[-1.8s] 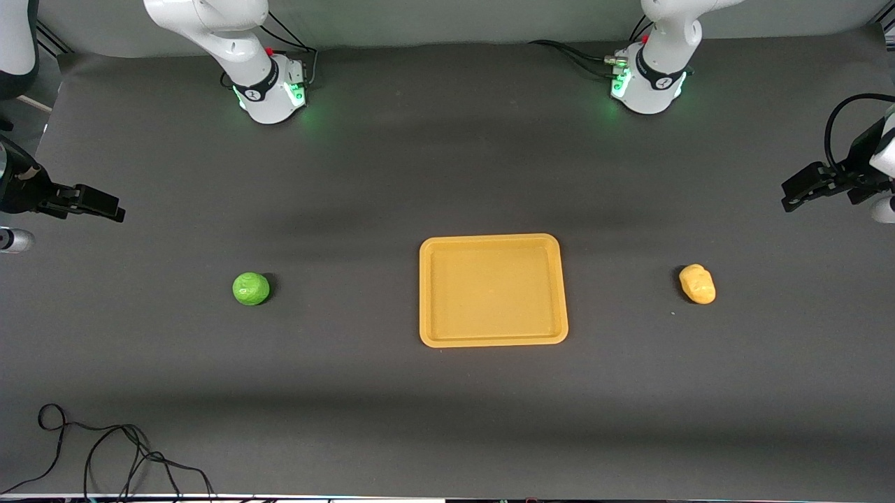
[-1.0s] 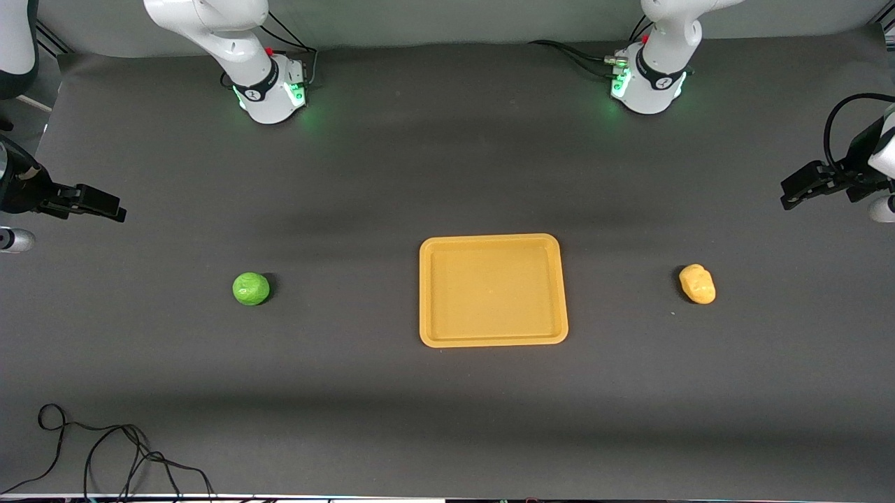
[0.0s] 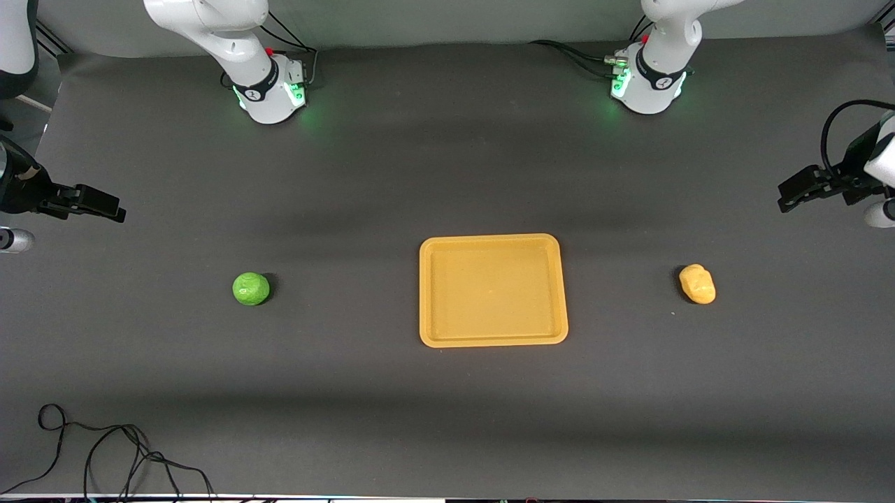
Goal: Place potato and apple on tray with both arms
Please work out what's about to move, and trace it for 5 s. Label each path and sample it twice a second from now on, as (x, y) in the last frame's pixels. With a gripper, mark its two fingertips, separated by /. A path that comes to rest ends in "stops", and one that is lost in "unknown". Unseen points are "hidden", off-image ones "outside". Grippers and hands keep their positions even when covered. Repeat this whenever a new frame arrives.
yellow potato: (698, 284) (698, 284) (698, 284) (698, 284) (698, 284) (697, 283) (695, 279) (679, 268) (597, 261) (548, 257) hidden
robot's left gripper: (784, 207)/(844, 200) (771, 222)/(828, 216) (731, 251)/(782, 249) (709, 288)/(752, 286) (682, 296)/(719, 293) (678, 291)/(714, 288) (681, 288)/(704, 286) (685, 271)/(713, 271) (591, 256)/(621, 255) (521, 274)/(545, 271) (523, 278)/(547, 275)
robot's right gripper: (70, 214)/(121, 217) (69, 216)/(121, 219) (70, 217)/(121, 220) (71, 217)/(122, 220) (71, 218)/(122, 221) (71, 218)/(122, 221) (71, 218)/(122, 221) (71, 218)/(122, 221) (70, 220)/(121, 222) (89, 234)/(141, 235) (110, 239)/(162, 237)

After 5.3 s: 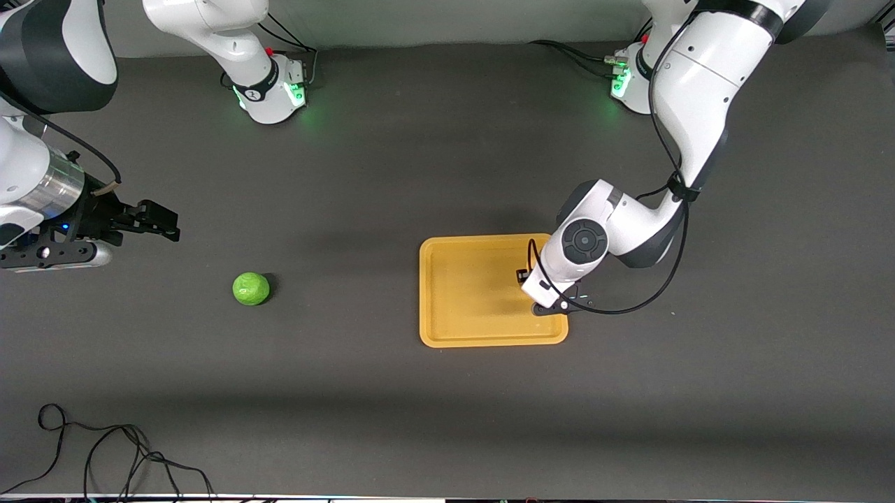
green apple: (250, 288) (250, 288) (250, 288) (250, 288) (250, 288) (245, 289) (229, 293) (268, 288) (393, 271) (473, 269) (482, 282)
robot's left gripper: (529, 281)/(553, 278) (522, 284)/(556, 278) (536, 297)/(575, 289) (639, 309)/(689, 308) (723, 266)/(776, 261) (734, 220)/(786, 208) (717, 207)/(769, 190) (730, 211)/(781, 193) (758, 211)/(810, 195) stops
robot's right gripper: (123, 240)/(175, 236) (148, 252)/(195, 249) (183, 268)/(225, 266) (209, 286)/(247, 284) (222, 293)/(259, 292) (233, 292)/(267, 291) (229, 297)/(258, 296) (225, 293)/(262, 292) (386, 270)/(423, 274) (459, 266)/(493, 270) (468, 283)/(498, 285)

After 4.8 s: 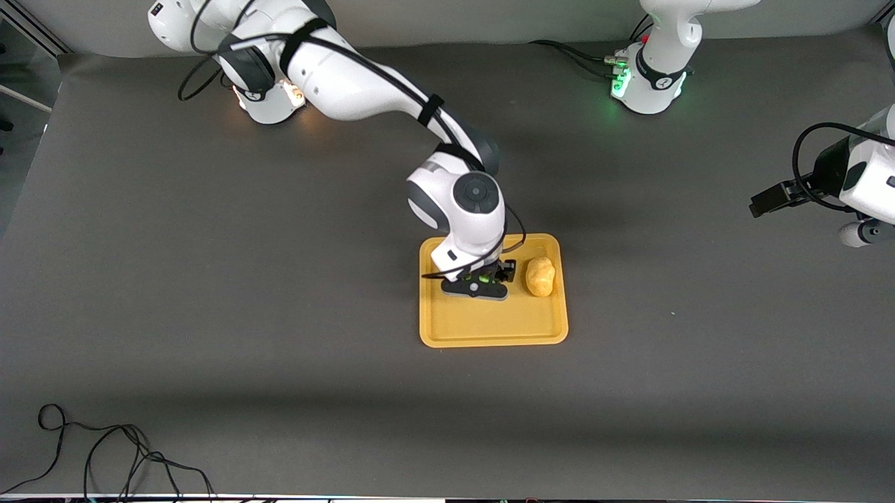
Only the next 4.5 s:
robot's left gripper: (755, 211)/(809, 196) (755, 212)/(808, 197) (757, 216)/(810, 201) (756, 219)/(811, 209) (758, 220)/(814, 210) (761, 221)/(816, 212) stops
robot's right gripper: (465, 280)/(496, 284) (467, 284)/(496, 287) (462, 287)/(493, 290) (450, 285)/(490, 290) (330, 282)/(381, 288) (160, 265)/(213, 264) (71, 239)/(123, 238) (64, 219)/(117, 219) (69, 211)/(121, 211) (68, 208)/(119, 208)

